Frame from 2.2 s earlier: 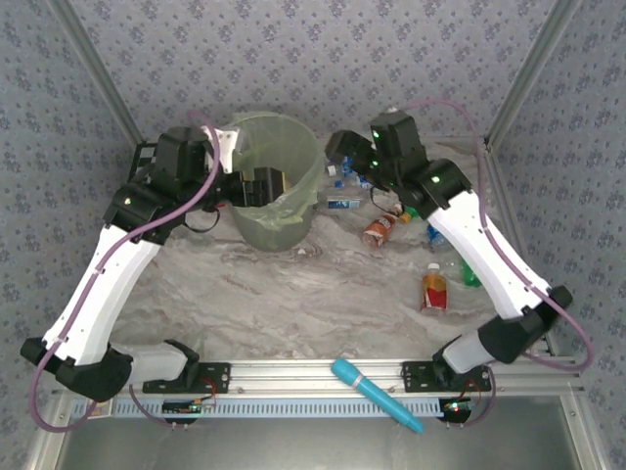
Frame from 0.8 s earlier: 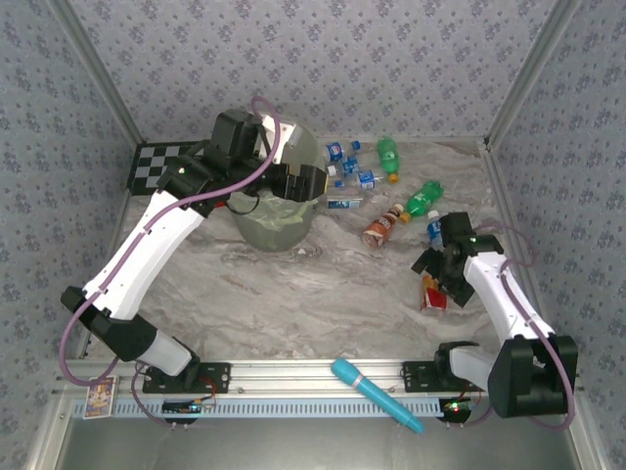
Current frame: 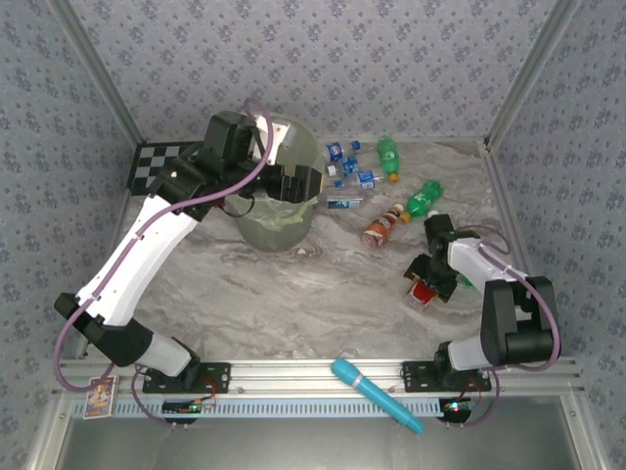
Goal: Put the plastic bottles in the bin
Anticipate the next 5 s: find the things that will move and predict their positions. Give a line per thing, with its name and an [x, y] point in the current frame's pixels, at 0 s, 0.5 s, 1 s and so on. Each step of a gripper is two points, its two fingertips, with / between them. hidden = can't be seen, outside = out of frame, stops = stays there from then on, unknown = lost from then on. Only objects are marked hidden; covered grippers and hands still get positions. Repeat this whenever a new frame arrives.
bottle with red and gold label: [426, 286] [422, 270] [403, 216] [346, 152] [299, 133] [265, 147] [249, 175] [253, 184] hidden hidden hidden
robot's left gripper: [285, 171]/[318, 180] [280, 173]/[314, 182] [261, 170]/[298, 179] [218, 169]/[257, 168] [194, 178]/[235, 174] [184, 187]/[225, 183] [187, 188]/[228, 185] [205, 188]/[242, 185] [246, 190]/[278, 191] [271, 185]/[302, 190] [266, 179]/[299, 185]
robot's right gripper: [414, 281]/[435, 295] [410, 270]/[428, 281] [390, 204]/[409, 215] [337, 142]/[357, 150] [277, 119]/[297, 126] [257, 127]/[292, 139] [259, 127]/[295, 139] [281, 131]/[319, 142] [348, 157]/[383, 174] [381, 188]/[411, 210] [373, 212]/[396, 229]

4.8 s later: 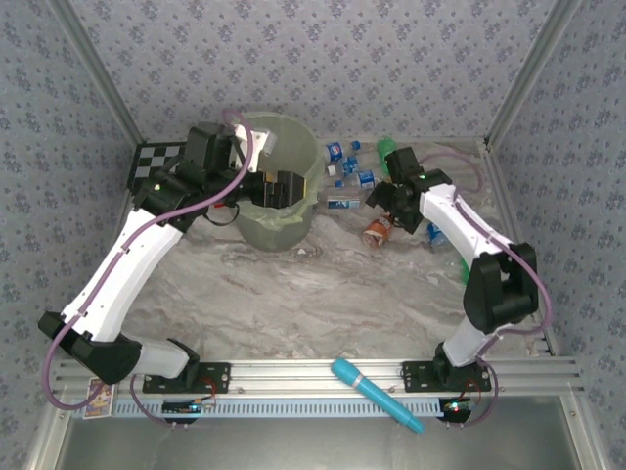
bottle with brown label: [382, 226] [382, 220] [382, 214] [382, 208] [357, 151] [318, 161] [279, 171] [256, 174] [259, 165] hidden hidden
robot's left gripper: [270, 179]/[302, 185] [259, 176]/[294, 183] [253, 177]/[289, 183] [241, 172]/[279, 178] [204, 175]/[243, 173] [185, 177]/[226, 172] [178, 179]/[220, 174] [179, 181]/[221, 175] [194, 180]/[232, 175] [247, 179]/[282, 179] [279, 176]/[314, 184]
robot's right gripper: [377, 205]/[403, 223] [369, 219]/[390, 235] [369, 226]/[385, 237] [371, 206]/[386, 216] [345, 155]/[360, 165] [275, 130]/[291, 139] [244, 148]/[269, 160] [244, 147]/[278, 160] [277, 130]/[313, 144] [372, 158]/[406, 177] [435, 205]/[466, 229]

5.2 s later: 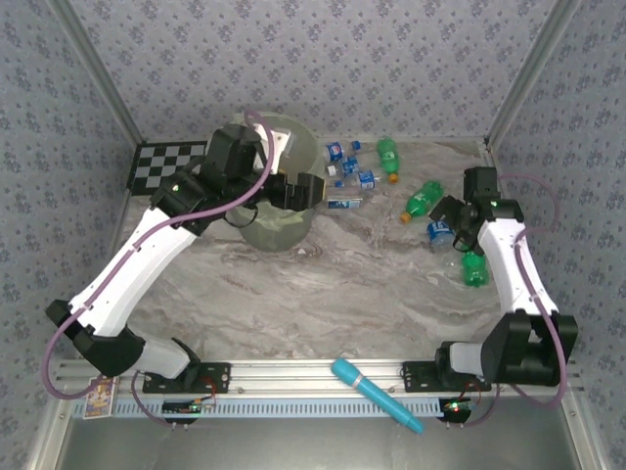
clear bottle with blue label: [438, 232] [435, 231] [431, 229] [427, 228] hidden hidden hidden hidden hidden [291, 169] [291, 169]
robot's left gripper: [284, 176]/[319, 185] [288, 172]/[324, 182] [285, 170]/[322, 180] [280, 168]/[318, 178] [268, 175]/[306, 185] [219, 179]/[259, 182] [195, 186]/[235, 184] [190, 191]/[230, 188] [186, 195]/[226, 192] [190, 197]/[230, 194] [236, 198]/[272, 198]
robot's right gripper: [441, 218]/[471, 241] [432, 221]/[462, 239] [416, 224]/[446, 238] [410, 234]/[431, 243] [410, 223]/[429, 232] [371, 173]/[394, 178] [302, 123]/[327, 116] [278, 129]/[300, 118] [270, 139]/[307, 120] [280, 142]/[318, 123] [345, 162]/[387, 155]

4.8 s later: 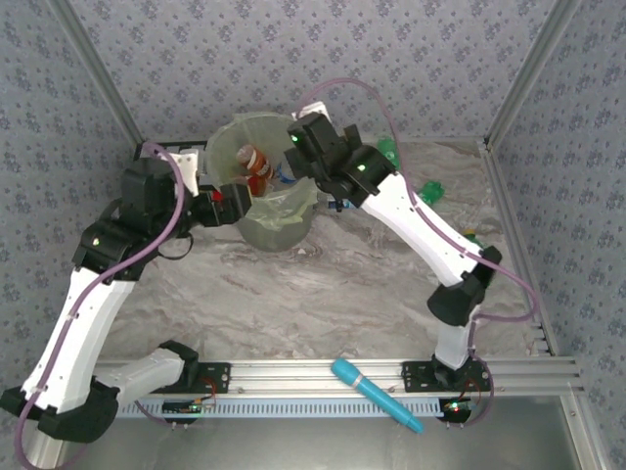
green bottle with yellow cap: [473, 260] [473, 260] [473, 260] [473, 260] [473, 260] [465, 258] [457, 256] [446, 245] [424, 201] [402, 157] [351, 146]
robot's left gripper: [207, 196]/[244, 193] [268, 192]/[304, 196] [310, 184]/[345, 192] [313, 172]/[349, 181] [309, 169]/[346, 180] [303, 167]/[341, 178] [294, 164]/[332, 175] [287, 164]/[326, 174] [266, 158]/[306, 165] [228, 159]/[270, 157] [195, 170]/[238, 165]
robot's right gripper: [304, 151]/[345, 136] [403, 180]/[447, 186] [462, 226]/[497, 247] [469, 242]/[494, 269] [467, 239]/[491, 264] [448, 242]/[469, 259] [434, 248]/[460, 264] [436, 251]/[453, 260] [438, 217]/[455, 228] [403, 158]/[422, 166] [327, 130]/[349, 132]

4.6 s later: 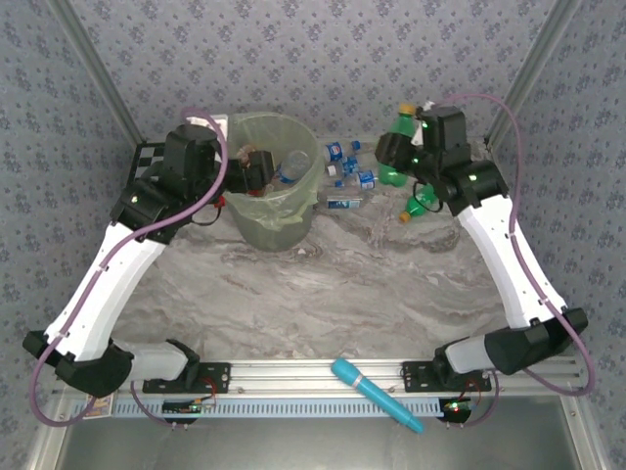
green bottle with yellow cap: [398, 148] [339, 146] [280, 144] [260, 167] [264, 185] stops
robot's left gripper: [221, 161]/[263, 159] [187, 174]/[231, 170] [165, 192]/[210, 186] [160, 196]/[206, 190] [162, 196]/[207, 190] [188, 194]/[231, 191] [236, 186]/[274, 187] [265, 165]/[303, 167] [268, 163]/[306, 164] stops
robot's right gripper: [384, 146]/[404, 153] [309, 127]/[330, 128] [254, 133]/[275, 129] [236, 156]/[273, 145] [244, 148]/[283, 136] [296, 145]/[336, 141] [376, 164]/[412, 177] [397, 184]/[428, 200] [399, 193]/[425, 208] [410, 198]/[433, 214] [414, 203]/[428, 213]

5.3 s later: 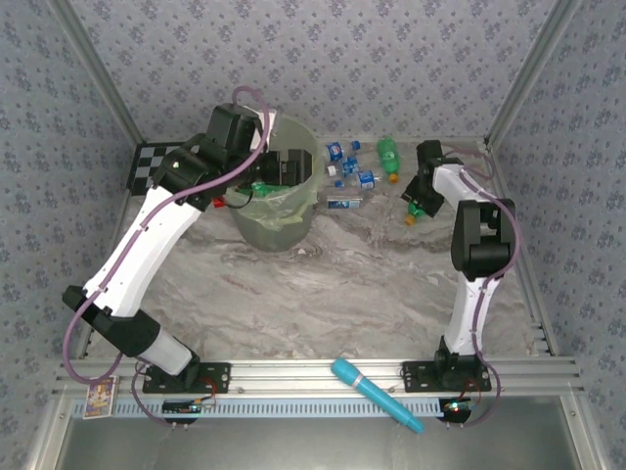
green bottle with yellow cap: [422, 200] [402, 179] [374, 156] [314, 137] [271, 134] [265, 159] [273, 182] stops
robot's left gripper: [266, 162]/[304, 163] [257, 169]/[296, 171] [224, 180]/[264, 181] [190, 184]/[231, 180] [169, 198]/[211, 191] [163, 201]/[206, 194] [168, 200]/[211, 193] [181, 204]/[223, 200] [205, 205]/[244, 202] [263, 176]/[304, 177] [278, 154]/[320, 157]
robot's right gripper: [412, 201]/[426, 211] [392, 178]/[411, 185] [363, 156]/[386, 159] [303, 133]/[327, 126] [261, 144]/[280, 130] [263, 150]/[281, 137] [265, 158]/[299, 138] [272, 152]/[312, 132] [330, 173]/[375, 165] [401, 193]/[439, 204] [373, 178]/[400, 189]

